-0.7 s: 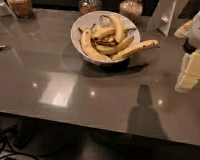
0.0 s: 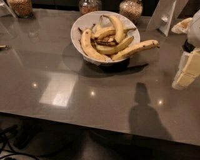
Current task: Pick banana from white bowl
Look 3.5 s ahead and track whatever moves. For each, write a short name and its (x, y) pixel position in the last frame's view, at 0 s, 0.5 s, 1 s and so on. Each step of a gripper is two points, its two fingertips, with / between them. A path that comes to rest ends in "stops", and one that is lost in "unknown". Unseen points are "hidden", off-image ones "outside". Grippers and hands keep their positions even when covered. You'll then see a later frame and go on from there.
long spotted yellow banana: (136, 48) (136, 48) (136, 48) (136, 48) (136, 48) (136, 48) (137, 48) (142, 46)
robot gripper: (172, 30)/(176, 88) (160, 23)/(165, 79) (148, 16)/(154, 71) (138, 25)/(144, 66) (135, 33)/(139, 61) (134, 41)/(137, 56) (135, 42)/(137, 55) (141, 40)/(143, 53)

